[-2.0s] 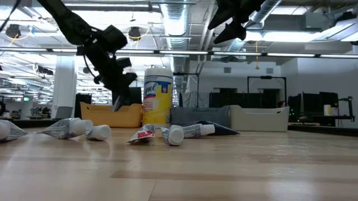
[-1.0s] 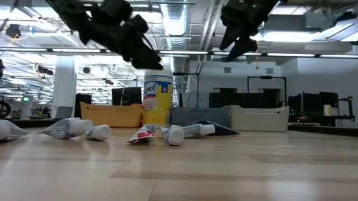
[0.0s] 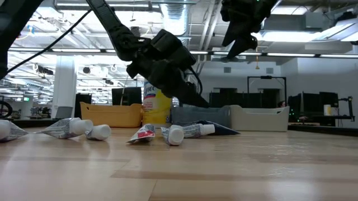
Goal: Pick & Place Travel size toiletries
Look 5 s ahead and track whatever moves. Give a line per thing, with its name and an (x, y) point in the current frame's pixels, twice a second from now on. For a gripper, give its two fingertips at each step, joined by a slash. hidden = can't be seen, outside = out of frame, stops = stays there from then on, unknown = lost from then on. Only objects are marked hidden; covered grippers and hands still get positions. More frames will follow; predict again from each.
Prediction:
dark navy tube: (191, 126) (191, 126) (191, 126) (189, 124) (175, 89) (134, 74) (108, 89) hidden hidden hidden hidden
dark navy tube: (219, 128) (219, 128) (219, 128) (220, 128) (221, 128) (222, 128) (222, 128) (222, 128) (222, 128) (222, 128) (216, 120)
robot's left gripper: (208, 107)/(202, 101) (200, 119)/(192, 116) (193, 134)/(185, 134) (191, 133)/(187, 134) (187, 90)/(186, 89) (132, 68)/(135, 69) (107, 92)/(112, 92) (103, 101)/(115, 102) (137, 85)/(148, 78) (140, 71)/(149, 62) (137, 61)/(146, 52)
robot's right gripper: (223, 47)/(228, 59) (224, 48)/(228, 59) (224, 48)/(228, 59) (224, 48)/(228, 59) (224, 48)/(228, 59) (221, 47)/(226, 59) (218, 50)/(224, 60) (218, 51)/(224, 61) (216, 74)/(214, 81) (219, 131)/(208, 132) (212, 134)/(207, 134)

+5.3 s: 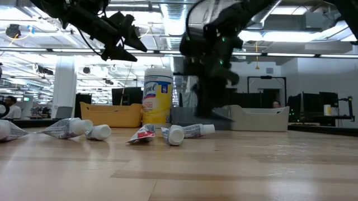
dark navy tube: (213, 116) (175, 125) (175, 125) (175, 125) (175, 125) (175, 125) (164, 102) (134, 82) (105, 90) hidden hidden
robot's left gripper: (137, 61)/(146, 52) (140, 59)/(148, 49) (161, 88)/(163, 82) (169, 117)/(169, 115) (166, 127)/(166, 127) (166, 127)/(166, 127) (162, 107)/(163, 104) (115, 75)/(119, 74) (97, 88)/(102, 90) (95, 95)/(106, 98) (107, 53)/(119, 46)
robot's right gripper: (201, 118)/(198, 118) (176, 29)/(176, 32) outside/(191, 1) outside/(199, 1) outside outside outside outside outside outside/(202, 7) (207, 66)/(204, 72)

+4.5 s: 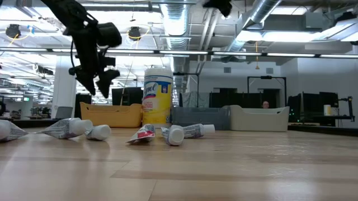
white toothpaste tube: (192, 131) (192, 131) (192, 131) (192, 131) (191, 131) (191, 103) (191, 75) (196, 83) (202, 99) (205, 124) (205, 124)
robot's left gripper: (95, 95)/(106, 98) (107, 53)/(119, 46) (98, 5)/outside (89, 10)/outside (91, 57)/(91, 49) (94, 69)/(95, 64) (95, 68)/(95, 64) (95, 67)/(96, 63) (95, 66)/(96, 62) stops
robot's right gripper: outside/(202, 7) (207, 66)/(204, 72) (200, 101)/(192, 104) (202, 138)/(196, 138) (205, 140)/(203, 139) (207, 137)/(207, 137) (197, 79)/(197, 79) (212, 96)/(212, 96) (209, 97)/(213, 98) (184, 71)/(196, 78) (187, 55)/(207, 67)

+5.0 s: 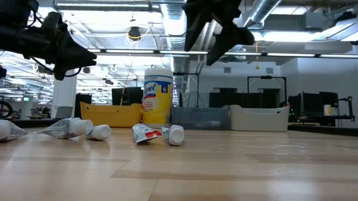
white toothpaste tube: (172, 135) (172, 135) (172, 135) (169, 134) (168, 134) (168, 134) (165, 133) (162, 133) (164, 133) (167, 129) (178, 107)
white and red toothpaste tube: (145, 133) (145, 133) (145, 133) (145, 133) (145, 133) (145, 133) (141, 133) stops
robot's right gripper: (187, 55)/(207, 67) (175, 94)/(202, 103) (169, 123)/(200, 127) (178, 143)/(201, 142) (192, 144)/(193, 143) (176, 103)/(186, 107) (151, 128)/(176, 132) (164, 132)/(181, 133) (164, 132)/(180, 133) (171, 141)/(185, 141) (180, 122)/(184, 123)

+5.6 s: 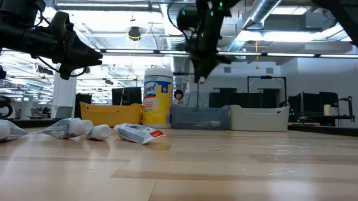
white toothpaste tube: (192, 82) (195, 98) (192, 104) (190, 123) stops
white and red toothpaste tube: (139, 133) (139, 133) (139, 133) (139, 133) (139, 133) (139, 133) (141, 134) (148, 134) (143, 134) stops
robot's right gripper: (197, 83)/(200, 84) (205, 100)/(207, 100) (198, 103)/(207, 103) (172, 84)/(181, 88) (128, 71)/(146, 83) (122, 106)/(140, 113) (118, 127)/(137, 131) (129, 137)/(143, 139) (143, 138)/(144, 138) (142, 98)/(148, 100) (162, 105)/(151, 104)

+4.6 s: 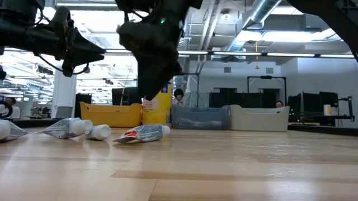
white and red toothpaste tube: (143, 133) (143, 133) (143, 133) (143, 133) (144, 125) (162, 99) (187, 87) (194, 104) (199, 117) stops
robot's left gripper: (104, 59)/(105, 54) (105, 58)/(105, 53) (105, 58)/(105, 53) (105, 57)/(105, 52) (105, 56)/(106, 51) (105, 56)/(106, 51) (105, 55)/(106, 50) (105, 54)/(106, 49) (105, 54)/(106, 49) (106, 53)/(106, 48) (103, 16)/(101, 8)
robot's right gripper: (142, 98)/(149, 100) (161, 105)/(150, 103) (167, 128)/(154, 124) (171, 141)/(158, 136) (170, 141)/(167, 140) (175, 96)/(174, 96) (208, 89)/(209, 89) (211, 103)/(212, 102) (206, 100)/(210, 99) (193, 24)/(197, 30) outside

